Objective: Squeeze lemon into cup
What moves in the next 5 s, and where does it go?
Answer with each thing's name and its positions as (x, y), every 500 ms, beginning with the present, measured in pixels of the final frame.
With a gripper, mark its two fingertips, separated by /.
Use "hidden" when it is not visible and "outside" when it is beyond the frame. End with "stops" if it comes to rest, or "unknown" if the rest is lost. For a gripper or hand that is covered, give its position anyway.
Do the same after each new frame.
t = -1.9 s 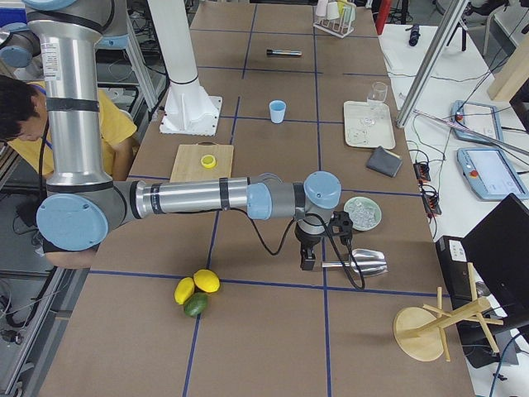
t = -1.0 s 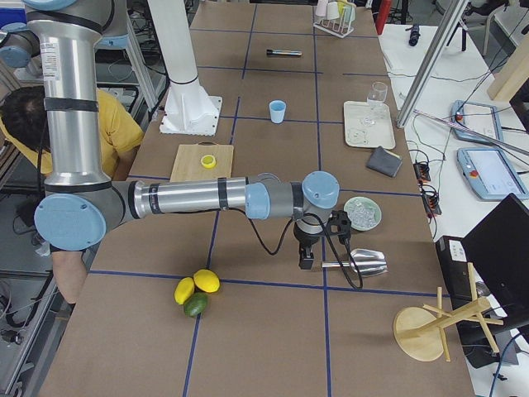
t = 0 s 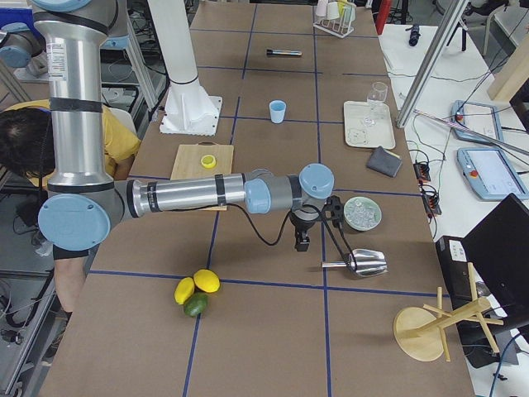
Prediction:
yellow lemon slice: (208, 161) hidden hidden hidden (208, 161) (208, 161) (208, 161) (208, 161) (211, 159) (215, 157) (218, 155)
robot's right gripper: (295, 219)/(297, 245) (275, 175)/(275, 197) (237, 145)/(234, 164) (213, 148)/(209, 165) (209, 153)/(205, 170) (208, 155)/(203, 172) (208, 155)/(203, 171) (208, 155)/(205, 169) (211, 157)/(208, 168) (216, 155)/(213, 165) (216, 155)/(214, 162)

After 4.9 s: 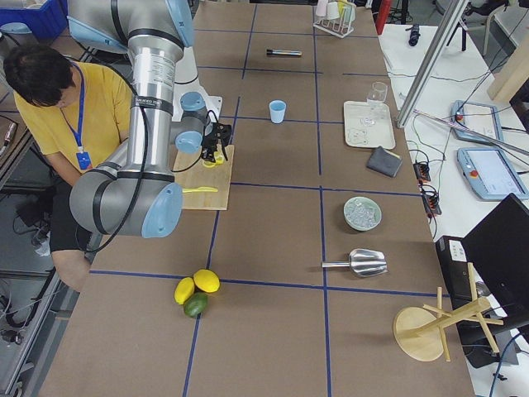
yellow lemon slice: (217, 156) (220, 150) (222, 145) (236, 132) (260, 114) (282, 98) hidden hidden hidden hidden hidden
robot's left gripper: outside outside outside outside outside outside outside outside outside/(292, 2) (298, 19)/(295, 24) (297, 37)/(295, 44)
robot's right gripper: (216, 155)/(214, 162) (215, 153)/(213, 161) (219, 149)/(217, 157) (238, 128)/(235, 136) (270, 104)/(267, 112) (282, 97)/(278, 105) (282, 99)/(278, 108) (281, 98)/(276, 109) (284, 99)/(277, 112) (293, 125)/(288, 142) (297, 167)/(295, 186)

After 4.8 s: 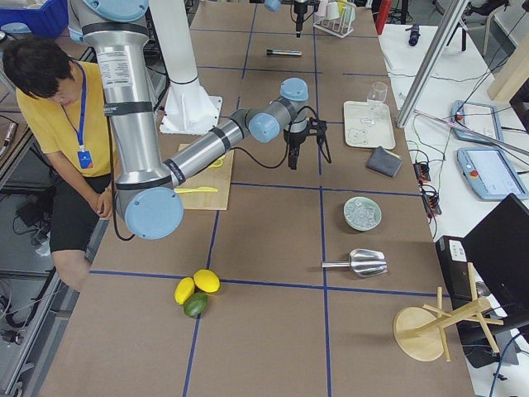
metal muddler with black tip: (284, 53) (284, 53) (285, 52) (286, 51) (288, 50) (286, 58) (285, 67) (287, 74) (284, 81) (281, 88) (282, 92)
robot's left gripper: (299, 30)/(297, 36) (294, 44)/(292, 51) (292, 49)/(291, 55) (291, 52)/(290, 56) (293, 51)/(292, 53) (299, 55)/(297, 57) (290, 68)/(286, 69) (296, 67)/(292, 69) (291, 75)/(287, 78) (288, 80)/(284, 83) (289, 84)/(285, 87)
robot's right gripper: (296, 150)/(293, 168) (294, 178)/(293, 200) stops

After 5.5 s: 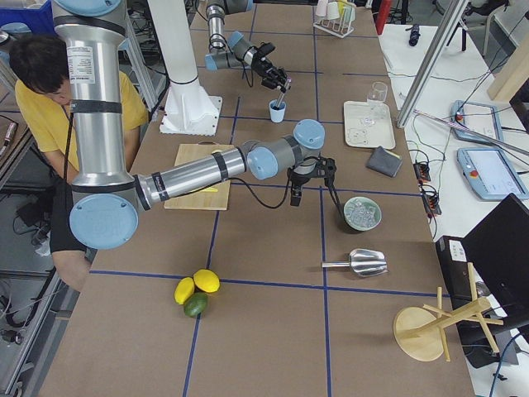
metal muddler with black tip: (282, 97) (284, 94) (286, 91) (288, 88) (302, 75) (307, 63) (306, 51) (300, 48) (291, 47) stops
robot's left gripper: (289, 88)/(285, 91) (290, 91)/(286, 94) (290, 91)/(286, 94) (295, 79)/(291, 82) (314, 62)/(310, 65) (323, 54)/(321, 57) (317, 45)/(317, 48) (307, 48)/(307, 51) (298, 48)/(297, 51) stops

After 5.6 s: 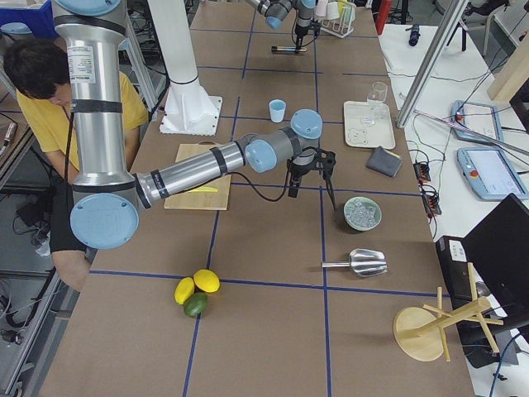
robot's left gripper: (295, 49)/(295, 52) (296, 48)/(295, 53) (303, 35)/(303, 44) (314, 5)/(312, 12) outside outside outside outside outside outside outside
robot's right gripper: (297, 173)/(293, 195) (297, 173)/(293, 195) (297, 172)/(293, 194) (299, 179)/(296, 202) (297, 200)/(296, 225) (293, 219)/(294, 245) (294, 224)/(295, 250) stops

